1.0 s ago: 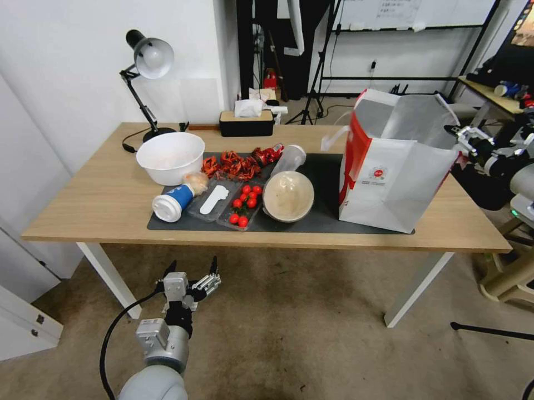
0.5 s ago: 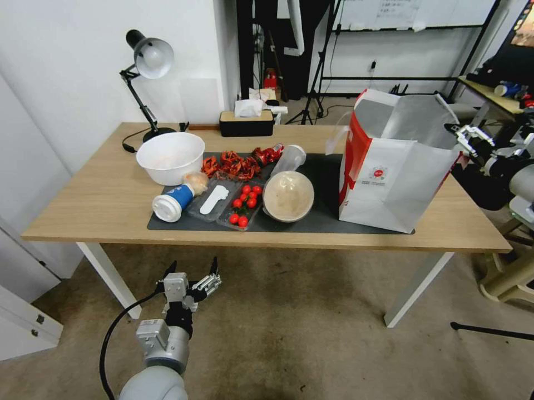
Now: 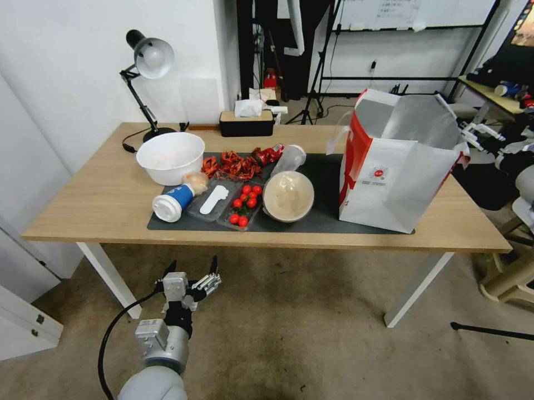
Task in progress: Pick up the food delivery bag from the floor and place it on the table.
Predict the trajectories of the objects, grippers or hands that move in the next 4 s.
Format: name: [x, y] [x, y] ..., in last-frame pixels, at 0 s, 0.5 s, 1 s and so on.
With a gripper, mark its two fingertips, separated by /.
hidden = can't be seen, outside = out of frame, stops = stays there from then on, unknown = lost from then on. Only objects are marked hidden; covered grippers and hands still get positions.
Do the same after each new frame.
robot's right gripper: [491, 140]/[460, 119] [461, 118]/[419, 119] [442, 168]/[394, 176] [426, 246]/[379, 246] [413, 263]/[367, 260] [414, 253]/[368, 250] stops

